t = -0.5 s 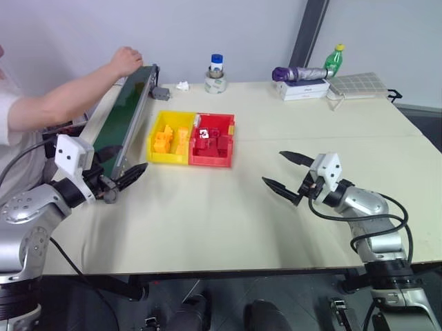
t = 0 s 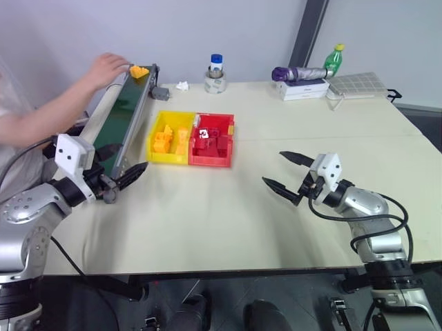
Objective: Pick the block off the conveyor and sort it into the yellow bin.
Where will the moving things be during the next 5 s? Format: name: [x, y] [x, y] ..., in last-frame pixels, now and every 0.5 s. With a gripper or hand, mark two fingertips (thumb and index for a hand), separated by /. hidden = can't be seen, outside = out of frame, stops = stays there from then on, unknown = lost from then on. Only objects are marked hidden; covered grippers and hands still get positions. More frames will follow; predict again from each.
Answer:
yellow-orange toy block: [139, 72] [137, 79] [134, 86] [131, 94] [127, 103] [122, 113] [115, 125] [109, 137] [101, 153] [91, 167] [106, 123]
left gripper: [123, 145]/[148, 163] [91, 156]/[122, 166] [58, 168]/[96, 170] [62, 175]/[99, 174] [72, 179]/[106, 178] [73, 177]/[106, 176] [70, 170]/[104, 173] [70, 145]/[99, 156] [73, 141]/[98, 153] [82, 161]/[101, 167] [97, 119]/[115, 124]
hand on the right: [128, 68]/[131, 63] [91, 114]/[95, 113] [54, 159]/[60, 162] [37, 172]/[42, 177] [25, 172]/[36, 177] outside outside outside outside outside outside
hand on the left: outside outside [37, 128]/[36, 147] [28, 138]/[25, 157] outside outside outside outside outside outside outside

